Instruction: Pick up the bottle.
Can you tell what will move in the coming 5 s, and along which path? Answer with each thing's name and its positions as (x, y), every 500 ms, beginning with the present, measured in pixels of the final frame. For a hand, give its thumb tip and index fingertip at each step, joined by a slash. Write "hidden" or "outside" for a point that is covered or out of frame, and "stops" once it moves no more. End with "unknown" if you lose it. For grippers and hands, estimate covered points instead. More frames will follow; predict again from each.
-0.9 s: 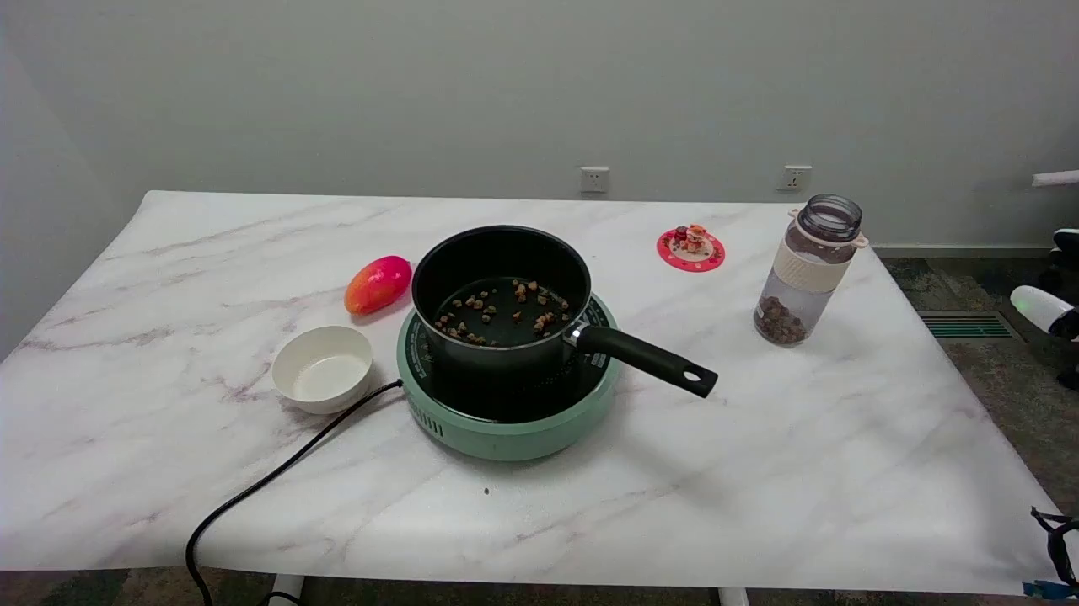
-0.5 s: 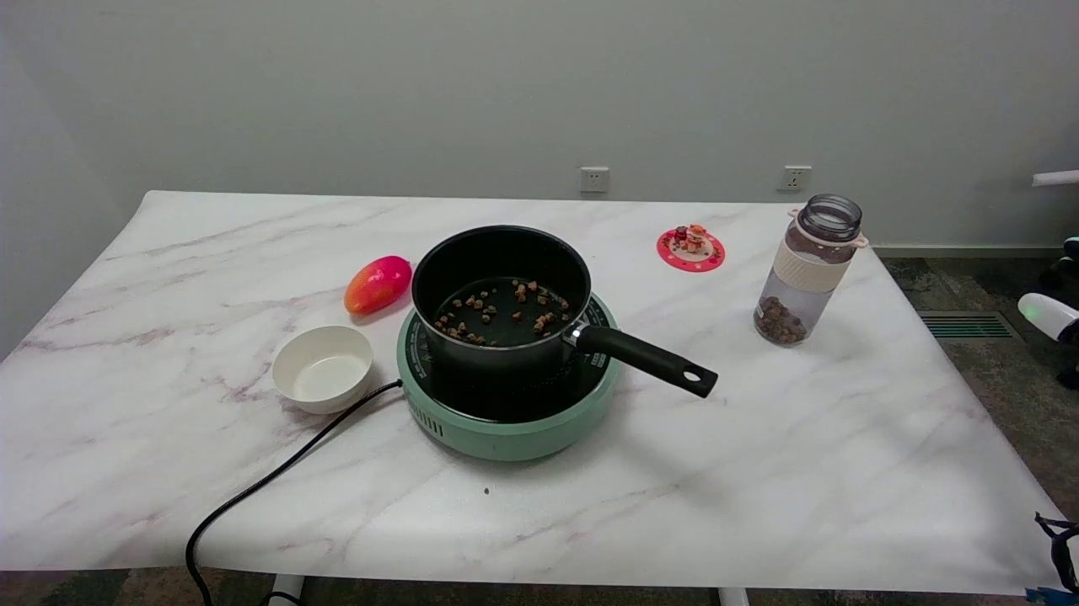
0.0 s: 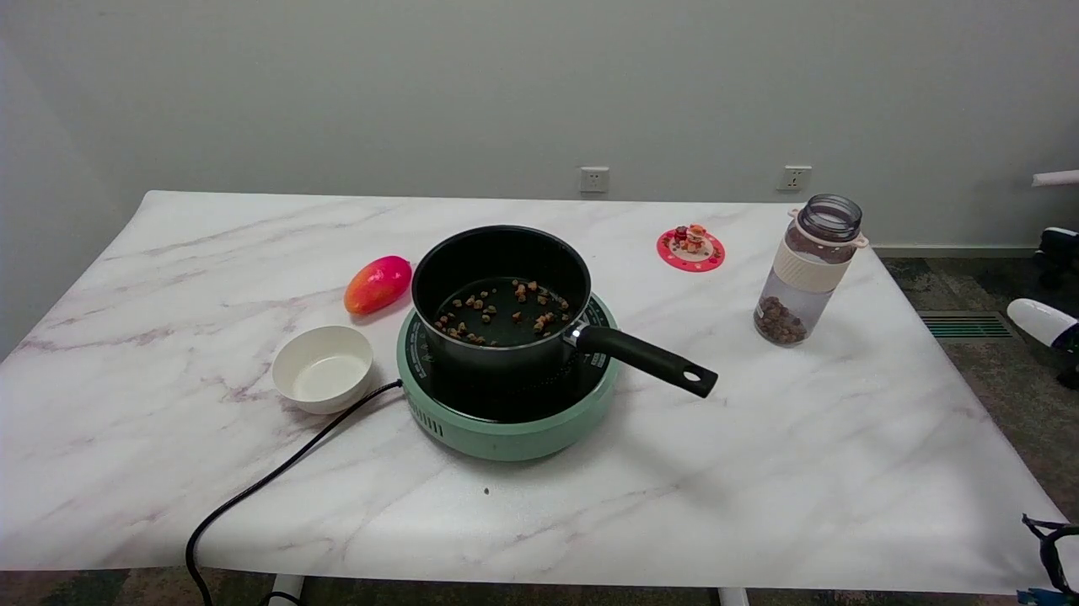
five-fingered robot hand: (1013, 308)/(1049, 234) (963, 301)/(976, 230) (920, 299)/(913, 231) (892, 302)/(874, 235) (877, 302)/(856, 233) (862, 301)/(843, 232) (842, 299)/(826, 232) (823, 298)/(809, 232) (792, 301)/(782, 237) (772, 298)/(774, 242) (772, 295)/(781, 243)

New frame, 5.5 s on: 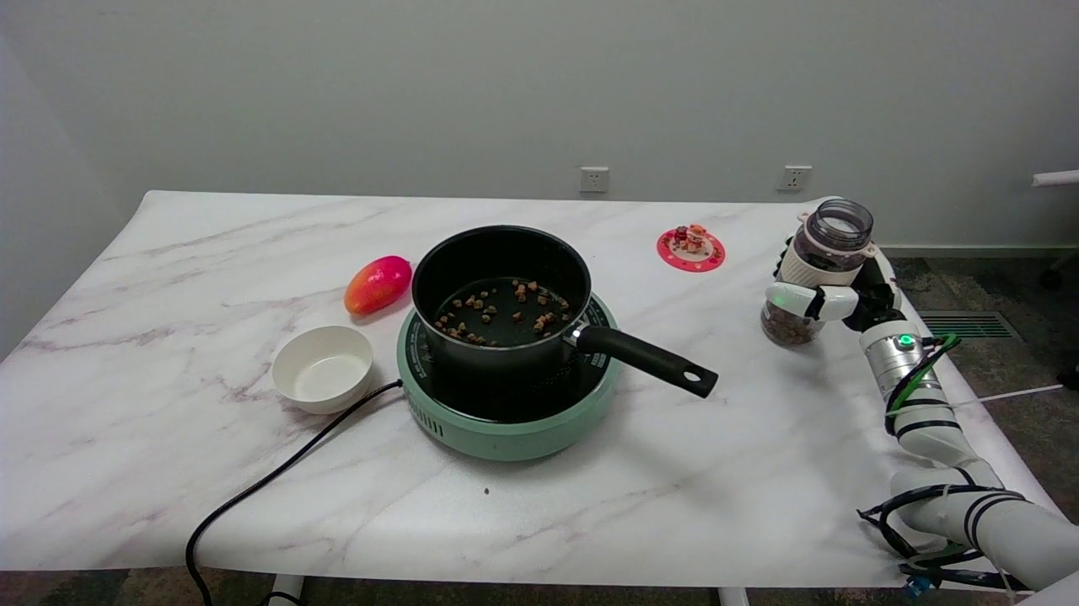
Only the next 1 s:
clear bottle with beige sleeve: (818, 273) (808, 232) (755, 185)
five-fingered robot hand: (772, 293)/(787, 244) (760, 259)/(776, 202) (711, 221)/(722, 158)

